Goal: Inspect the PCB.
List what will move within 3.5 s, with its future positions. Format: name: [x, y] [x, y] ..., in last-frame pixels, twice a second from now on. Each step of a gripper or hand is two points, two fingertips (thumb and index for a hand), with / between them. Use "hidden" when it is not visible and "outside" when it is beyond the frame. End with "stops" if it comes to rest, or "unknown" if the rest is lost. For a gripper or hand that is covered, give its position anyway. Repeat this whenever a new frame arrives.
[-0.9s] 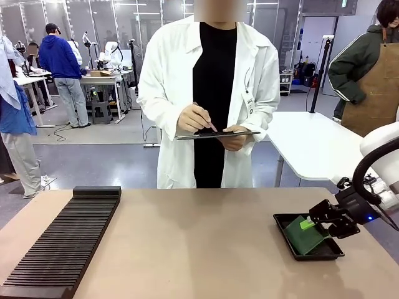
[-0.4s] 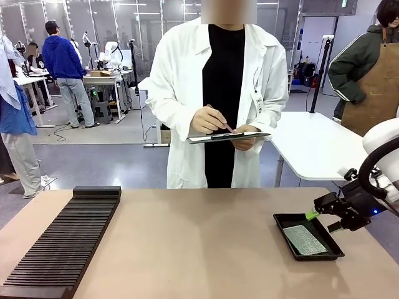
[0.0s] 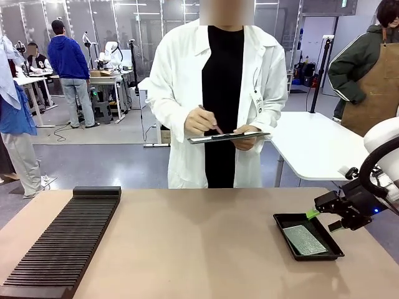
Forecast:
clipboard with white paper: [228, 136] [211, 139] [208, 148] [204, 153] [193, 148] [195, 143] [205, 145] [210, 145]
pink pen: [211, 120] [183, 119] [170, 121] [172, 125] [176, 137] [190, 142] [202, 143] [209, 145]
hand on the left: [214, 118]/[216, 125] [186, 116]/[188, 123] [173, 120]/[176, 125] [176, 123]/[179, 129] [186, 137]/[170, 145] [194, 139]/[188, 144] [196, 137]/[189, 143] [181, 137]/[173, 145]
hand on the right: [234, 131]/[231, 140] [220, 133]/[219, 142] [214, 138]/[217, 146] [211, 140]/[214, 149] [208, 138]/[210, 147] [212, 135]/[214, 146] [220, 138]/[223, 149] [222, 138]/[225, 148]
robot's right gripper: [328, 230]/[308, 216] [329, 230]/[308, 216] [328, 229]/[308, 215] [359, 208]/[344, 184] outside outside stops

